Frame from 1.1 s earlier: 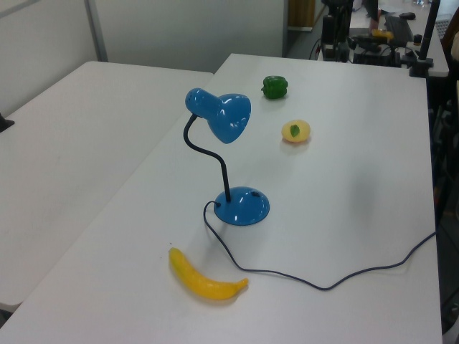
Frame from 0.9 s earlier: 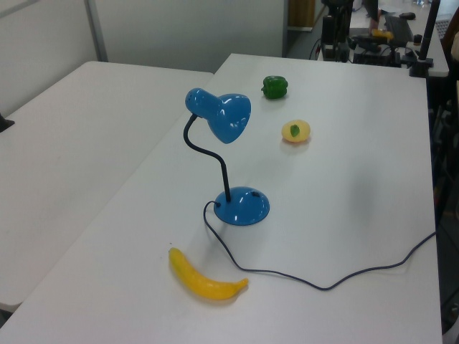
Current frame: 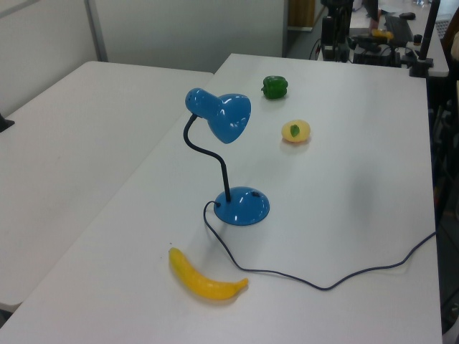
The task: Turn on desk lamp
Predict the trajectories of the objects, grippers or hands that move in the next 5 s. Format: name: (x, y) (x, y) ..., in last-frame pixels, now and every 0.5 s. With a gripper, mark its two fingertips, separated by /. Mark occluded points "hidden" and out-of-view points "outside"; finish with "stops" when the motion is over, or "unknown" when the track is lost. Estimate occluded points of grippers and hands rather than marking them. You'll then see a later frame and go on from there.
gripper: (341, 43)/(331, 58) (341, 44)/(331, 58) (336, 55)/(335, 58) (326, 67)/(326, 67) (308, 113)/(308, 113) (294, 152)/(294, 152) (273, 182)/(273, 183) (261, 188)/(261, 189) (258, 192)/(258, 192) stops

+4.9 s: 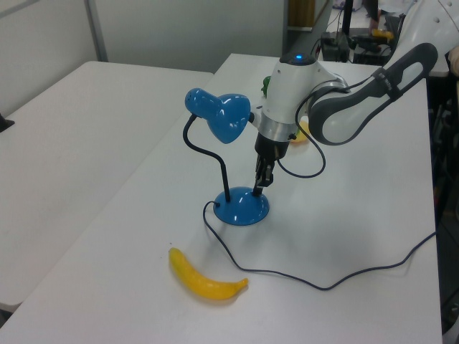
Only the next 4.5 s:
gripper: (257, 192)/(257, 192) (255, 192)/(255, 192) (254, 193)/(254, 194) (247, 193)/(247, 193) (253, 188)/(253, 188) (286, 153)/(286, 154) (317, 96)/(317, 96) (334, 62)/(333, 63) (338, 52)/(329, 64) (338, 50)/(328, 64)

